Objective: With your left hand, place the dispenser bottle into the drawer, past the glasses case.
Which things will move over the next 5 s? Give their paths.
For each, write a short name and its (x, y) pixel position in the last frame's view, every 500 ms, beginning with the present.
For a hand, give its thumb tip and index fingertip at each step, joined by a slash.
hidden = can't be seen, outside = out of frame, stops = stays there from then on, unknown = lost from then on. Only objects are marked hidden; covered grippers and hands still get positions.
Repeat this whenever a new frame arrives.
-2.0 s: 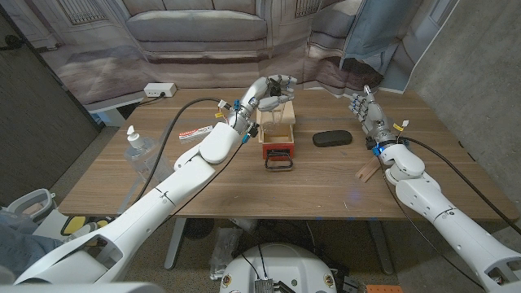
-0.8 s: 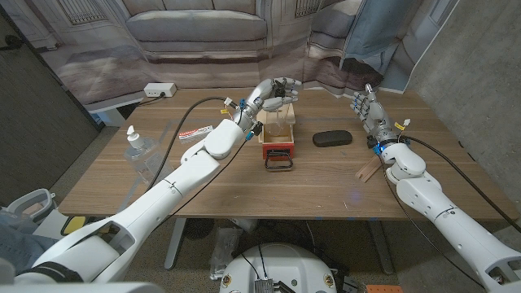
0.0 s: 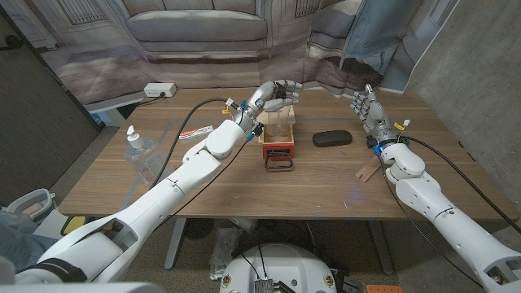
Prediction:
clear dispenser bottle with black pump: (278, 115) (278, 116) (278, 118) (279, 120) (280, 121) (280, 122) (280, 124) (281, 126) (282, 127) stops
left robot hand: (298, 101)/(302, 86) (296, 103)/(300, 88) (296, 104)/(300, 90) (298, 107)/(303, 92) (300, 109)/(304, 95) (299, 110)/(304, 97) (298, 112)/(304, 98) (299, 114)/(305, 100) (300, 115)/(305, 102) (300, 117)/(305, 104) (299, 119)/(305, 106)

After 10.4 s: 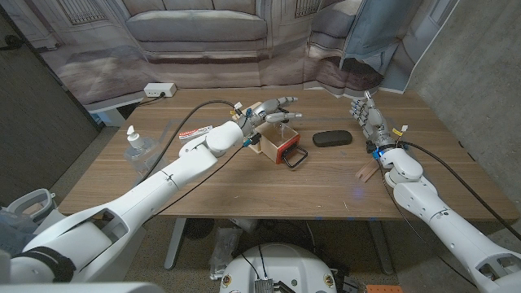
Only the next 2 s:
left robot hand: (301, 116)/(298, 99) (301, 113)/(297, 98) (301, 111)/(296, 96) (301, 108)/(296, 93) (299, 104)/(294, 87)

